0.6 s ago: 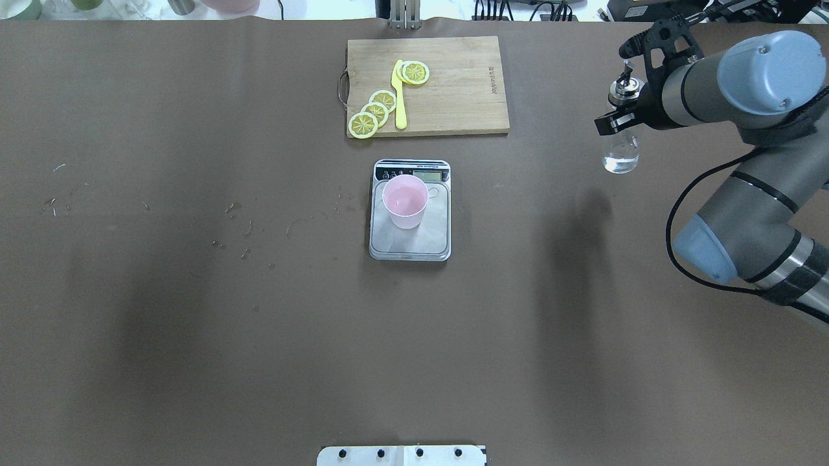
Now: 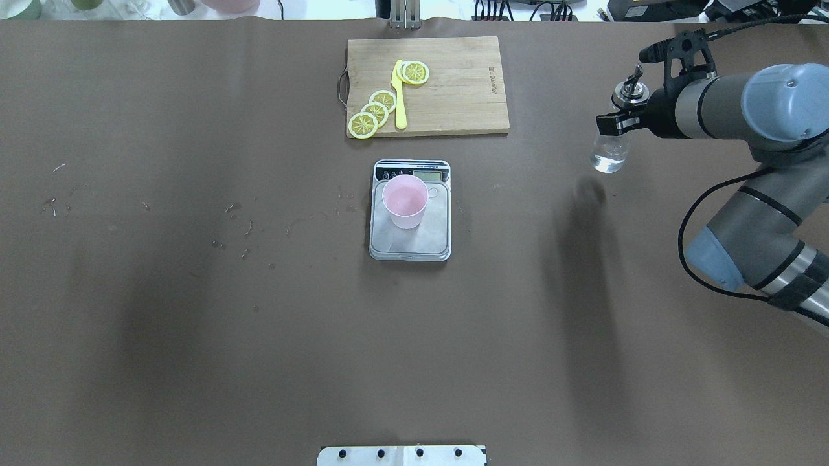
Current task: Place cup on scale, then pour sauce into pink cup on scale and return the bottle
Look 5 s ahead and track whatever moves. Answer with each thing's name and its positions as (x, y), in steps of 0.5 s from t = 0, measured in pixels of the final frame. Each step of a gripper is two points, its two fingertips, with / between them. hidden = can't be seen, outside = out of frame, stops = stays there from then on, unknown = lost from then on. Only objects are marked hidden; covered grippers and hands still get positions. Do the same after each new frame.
clear glass bottle with metal spout: (618, 128) (617, 128) (615, 128) (612, 129) (611, 130) (609, 132) (608, 135) (606, 138) stops
robot's right gripper: (600, 122)/(631, 111) (601, 123)/(631, 112) (599, 123)/(628, 112) (596, 123)/(625, 111) (593, 124)/(623, 112) (593, 126)/(622, 115) (591, 128)/(628, 114) (591, 131)/(633, 115) (596, 148)/(636, 131) (594, 161)/(635, 144) (632, 194)/(674, 176)

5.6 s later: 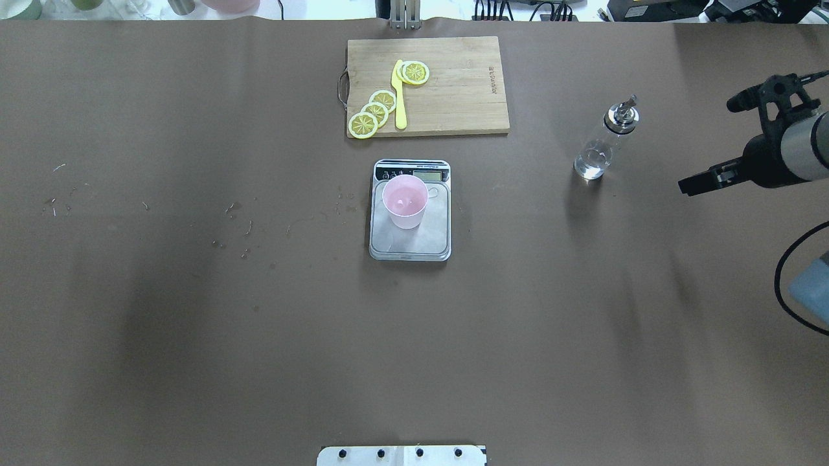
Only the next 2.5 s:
robot's right gripper: (683, 186)/(729, 169) (739, 127)/(785, 109) (777, 102)/(821, 87) outside outside outside

